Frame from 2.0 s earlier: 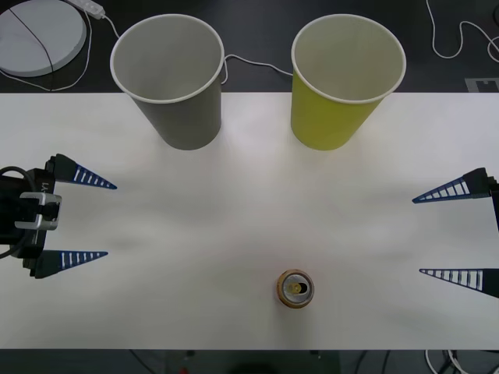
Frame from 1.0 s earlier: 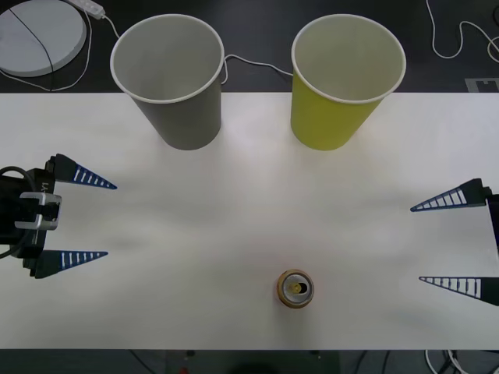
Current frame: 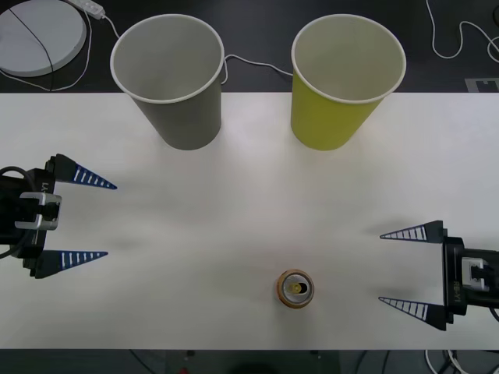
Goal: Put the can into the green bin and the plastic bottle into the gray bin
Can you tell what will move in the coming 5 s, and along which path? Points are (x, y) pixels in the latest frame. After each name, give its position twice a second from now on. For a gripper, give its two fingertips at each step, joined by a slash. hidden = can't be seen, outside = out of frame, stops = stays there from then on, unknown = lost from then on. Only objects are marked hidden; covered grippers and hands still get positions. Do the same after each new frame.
orange and red soda can: (296, 288) (296, 288) (296, 288) (296, 288) (296, 288) (293, 289) (291, 288) (301, 275) (331, 255) (367, 233) (407, 209)
robot's right gripper: (381, 298)/(382, 241) (355, 311)/(356, 255) (332, 326)/(332, 268) (308, 324)/(310, 268) (285, 321)/(290, 266) (274, 321)/(279, 266) (271, 298)/(273, 282) (281, 286)/(282, 272) (307, 269)/(307, 255) (337, 244)/(339, 231) (387, 220)/(392, 207)

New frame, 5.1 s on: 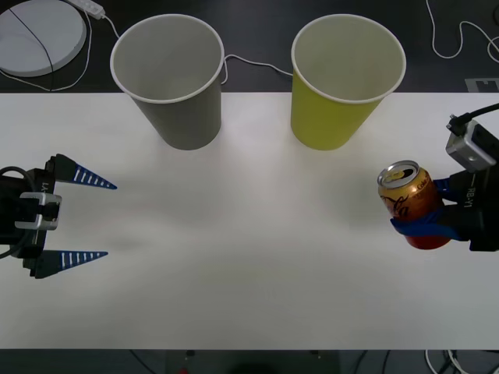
orange and red soda can: (414, 205) (439, 139) (426, 69) (399, 28) (377, 24) (349, 66) (330, 88) stops
robot's right gripper: (394, 216)/(398, 203) (420, 147)/(426, 135) (402, 81)/(409, 71) (382, 41)/(390, 32) (360, 42)/(369, 34) (348, 51)/(364, 30) (348, 57)/(376, 18) (385, 64)/(405, 18) (431, 121)/(432, 60) (457, 177)/(447, 110) (459, 211)/(448, 145)

